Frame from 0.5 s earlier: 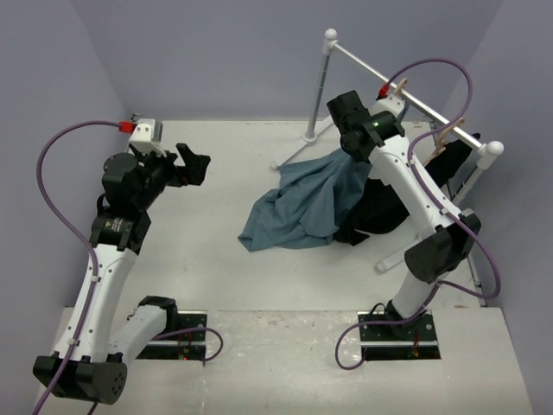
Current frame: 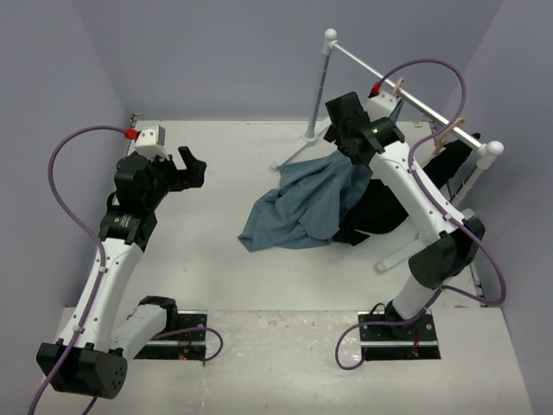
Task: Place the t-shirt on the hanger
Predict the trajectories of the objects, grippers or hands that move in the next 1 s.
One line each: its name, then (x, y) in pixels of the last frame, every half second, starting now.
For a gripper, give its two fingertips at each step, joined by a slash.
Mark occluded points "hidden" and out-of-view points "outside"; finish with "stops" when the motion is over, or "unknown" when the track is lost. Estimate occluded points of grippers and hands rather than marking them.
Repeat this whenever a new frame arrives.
robot's left gripper: (173, 166)/(204, 164) (159, 194)/(191, 189) (149, 208)/(183, 202)
robot's right gripper: (340, 136)/(367, 153) (392, 165)/(428, 176) (415, 219)/(452, 227)

